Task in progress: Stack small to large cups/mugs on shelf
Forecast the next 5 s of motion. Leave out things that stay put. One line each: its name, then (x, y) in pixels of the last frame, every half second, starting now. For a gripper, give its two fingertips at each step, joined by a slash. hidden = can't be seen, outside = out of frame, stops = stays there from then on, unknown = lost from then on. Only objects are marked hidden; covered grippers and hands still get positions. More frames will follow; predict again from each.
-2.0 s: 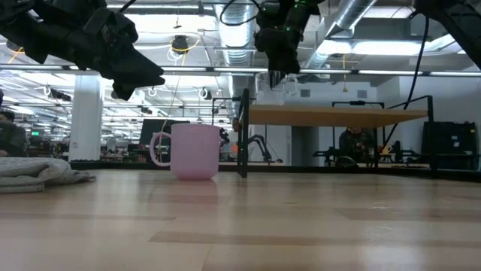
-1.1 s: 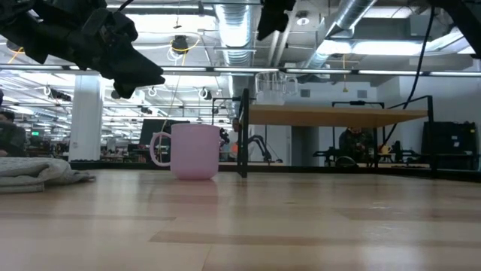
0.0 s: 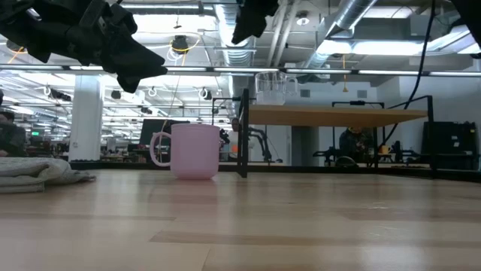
pink mug: (190, 151) (190, 151) (190, 151) (190, 151) (190, 151) (192, 151) (197, 152) (206, 152) (215, 135) (223, 95) (251, 56)
robot's left gripper: (167, 71)/(164, 63) (167, 71)/(164, 63) (166, 71)/(164, 64) (165, 75)/(162, 68) (164, 78)/(161, 71) stops
robot's right gripper: (237, 36)/(235, 43) (218, 58)/(216, 64) (210, 80)/(211, 85) (200, 114)/(200, 116) (198, 114)/(199, 115) (200, 116)/(200, 117) (201, 131)/(201, 131) (204, 133)/(204, 133) (212, 117)/(211, 117) (225, 68)/(225, 68) (253, 31)/(253, 31)

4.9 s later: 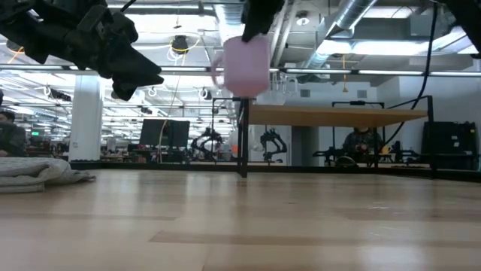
pink mug: (243, 66) (281, 25) (313, 31) (318, 63) (319, 84) (316, 88) stops
robot's right gripper: (245, 41)/(245, 41) outside (314, 11)/(314, 11) (323, 45)/(323, 46) (313, 73)/(313, 73) (314, 75)/(314, 76) (315, 77)/(314, 78) (315, 77)/(315, 78) (313, 75)/(313, 79) (313, 66)/(313, 69) (312, 21)/(311, 28)

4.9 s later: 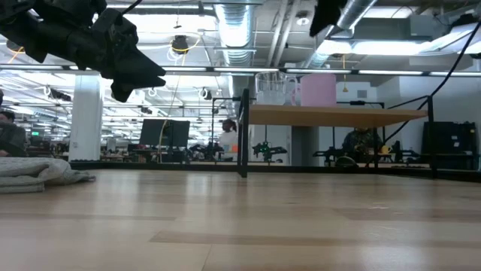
robot's right gripper: (311, 32)/(310, 37) outside outside outside (394, 6)/(391, 18) (414, 6)/(403, 24) (474, 3)/(435, 47) outside/(426, 18) outside outside outside

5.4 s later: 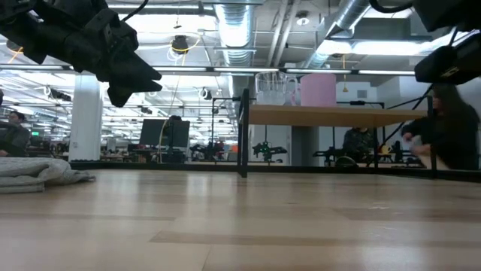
gray ceramic mug: hidden hidden hidden hidden (440, 60) (386, 51) (365, 55) (368, 66) (364, 82) (367, 87) (371, 88)
robot's left gripper: (161, 88)/(160, 79) (161, 87)/(161, 79) (161, 87)/(161, 78) (161, 87)/(161, 78) (162, 86)/(161, 77) (162, 87)/(161, 78) (158, 94)/(157, 85) (158, 94)/(157, 86) stops
robot's right gripper: outside outside outside (479, 73)/(478, 75) (432, 57)/(431, 59) (378, 46)/(378, 47) (369, 50)/(369, 51) (377, 58)/(378, 58) (371, 76)/(372, 76) (377, 76)/(378, 76) (381, 83)/(382, 83)

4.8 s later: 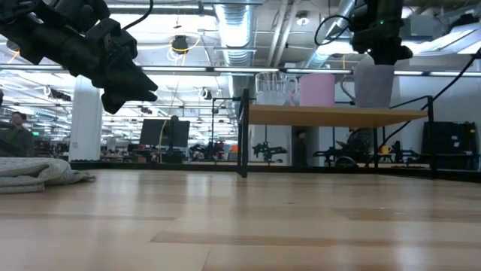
robot's left gripper: (156, 98)/(156, 89) (156, 98)/(156, 90) (156, 98)/(156, 90) (156, 98)/(156, 90) (156, 98)/(156, 90) (156, 98)/(156, 90) (156, 98)/(156, 89) (163, 72)/(161, 66) (158, 44)/(158, 44) (148, 44)/(148, 44) (145, 63)/(145, 63)
robot's right gripper: (380, 81)/(380, 81) (383, 85)/(383, 85) (382, 85)/(385, 86) (380, 84)/(386, 86) (373, 74)/(380, 77) (358, 53)/(364, 57) (350, 6)/(351, 13) outside outside outside (334, 44)/(334, 44)

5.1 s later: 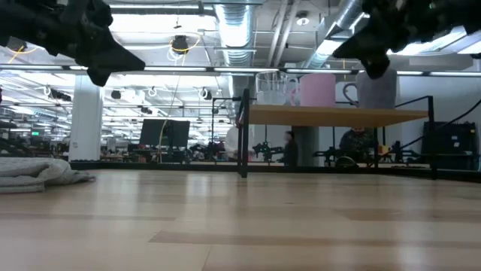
robot's left gripper: (145, 66)/(145, 66) (145, 77)/(145, 77) (140, 95)/(140, 95) (138, 100)/(138, 100) (138, 101)/(138, 101) (138, 101)/(138, 101) (136, 106)/(136, 106) (132, 118)/(132, 118) stops
robot's right gripper: (335, 53)/(334, 53) (344, 81)/(344, 82) (347, 91)/(346, 91) (345, 95)/(345, 95) (348, 102)/(348, 102) (349, 106)/(349, 106) stops

